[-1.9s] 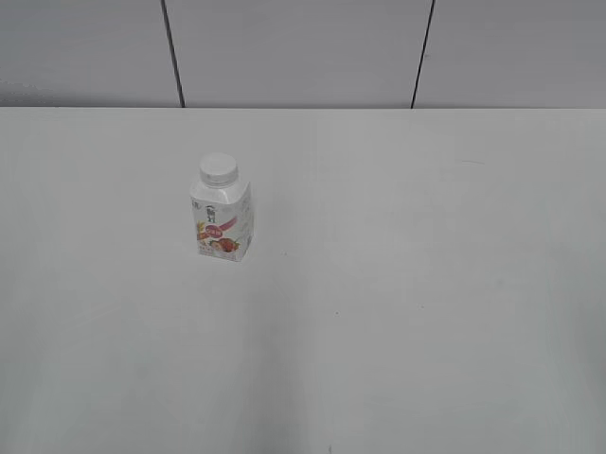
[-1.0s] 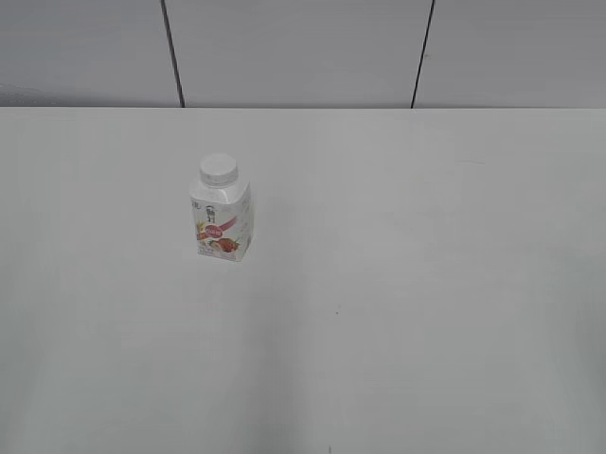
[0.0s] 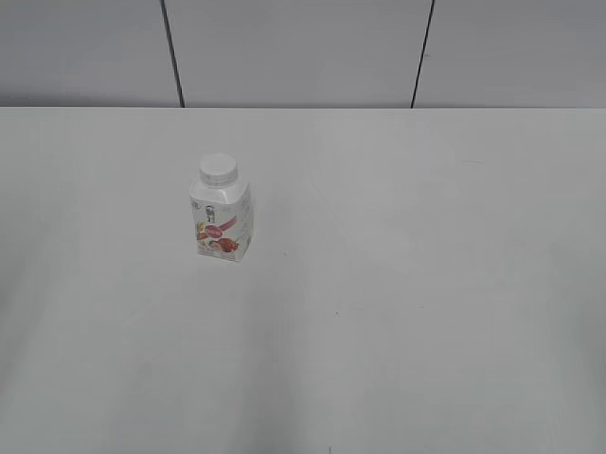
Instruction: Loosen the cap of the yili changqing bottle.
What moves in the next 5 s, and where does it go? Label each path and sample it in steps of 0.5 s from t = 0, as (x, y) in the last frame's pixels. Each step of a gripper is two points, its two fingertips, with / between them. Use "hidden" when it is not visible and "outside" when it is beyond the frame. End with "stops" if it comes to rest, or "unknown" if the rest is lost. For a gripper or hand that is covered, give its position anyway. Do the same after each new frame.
white yogurt bottle with fruit label: (222, 212) (222, 212) (222, 212) (222, 212) (222, 212) (222, 212) (222, 211) (224, 214) (227, 225) (235, 243) (235, 243)
white round bottle cap: (219, 168) (219, 168) (219, 168) (219, 168) (219, 168) (219, 168) (220, 168) (221, 170) (224, 180) (233, 197) (233, 197)
robot's left gripper: outside outside outside/(44, 142) (98, 181)/(138, 197) (179, 217)/(203, 243) (213, 201)/(231, 229) (219, 206)/(236, 237) (237, 209)/(253, 237) (244, 229)/(255, 257) (250, 243)/(257, 275) (250, 243)/(257, 275)

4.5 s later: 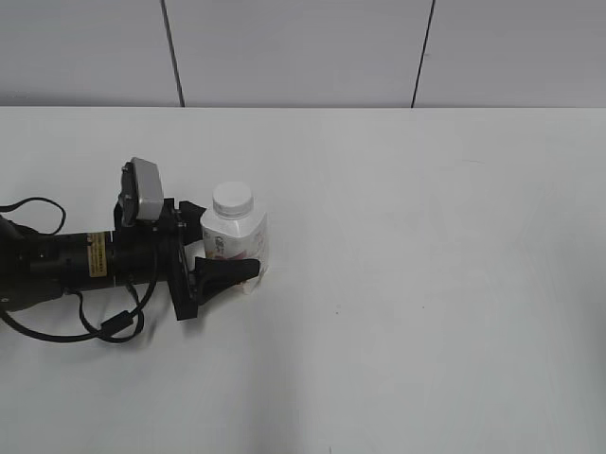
robot's right gripper: outside outside outside (422, 86)/(474, 73) (272, 123)/(324, 113) (201, 161)/(254, 148) (200, 186)/(251, 173) (201, 185)/(251, 173) (202, 203)/(251, 190) (210, 207)/(248, 196) (214, 210)/(245, 193)

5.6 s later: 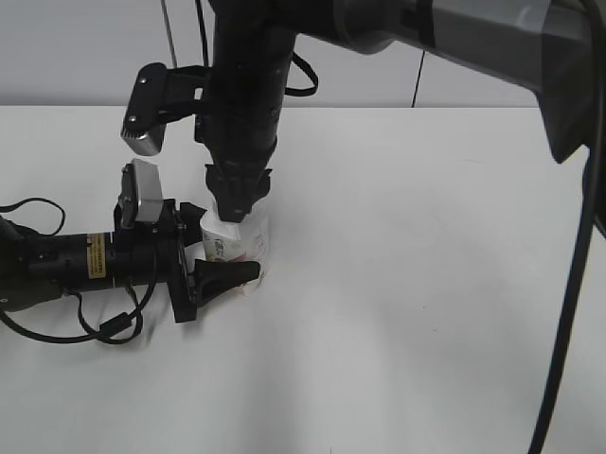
robot's right gripper: (230, 215)/(229, 185) (229, 211)/(231, 179) (199, 168)/(234, 134) (204, 179)/(261, 172) (208, 197)/(264, 189) (214, 209)/(253, 202) (222, 216)/(246, 194) (233, 218)/(238, 189) (218, 228)/(233, 186) (195, 177)/(251, 163) (199, 190)/(258, 182)

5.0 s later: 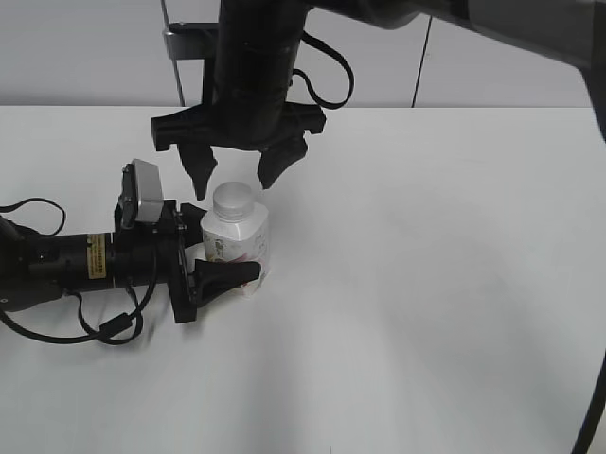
white round bottle cap: (233, 197) (233, 197) (234, 197) (234, 197) (233, 193) (236, 175) (263, 140) (359, 116) (438, 207) (426, 273) (421, 286)
robot's right gripper: (199, 190)/(258, 182) (202, 199)/(259, 190) (212, 206)/(253, 199) (220, 213)/(245, 192) (229, 214)/(237, 186) (227, 185)/(234, 155) (257, 149)/(277, 123) (343, 123)/(373, 111) (418, 224)/(450, 216) (405, 273)/(436, 269) (396, 281)/(443, 275)

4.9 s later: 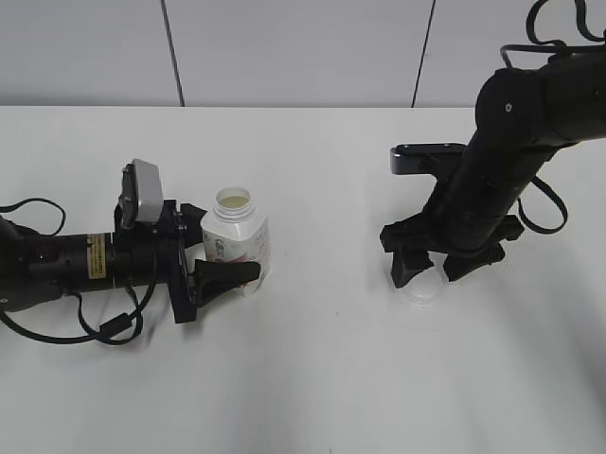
robot's left gripper: (251, 246)/(257, 278) (249, 246)/(255, 277) (218, 263)/(221, 297) (173, 214)/(177, 245) (105, 90)/(129, 117) outside/(25, 98) outside outside outside outside outside
robot's right gripper: (397, 281)/(443, 275) (394, 279)/(441, 274) (393, 274)/(440, 270) (390, 264)/(437, 261) (383, 178)/(430, 173) (409, 108)/(460, 96) (465, 84)/(518, 63) (510, 80)/(563, 69) (588, 57)/outside outside outside

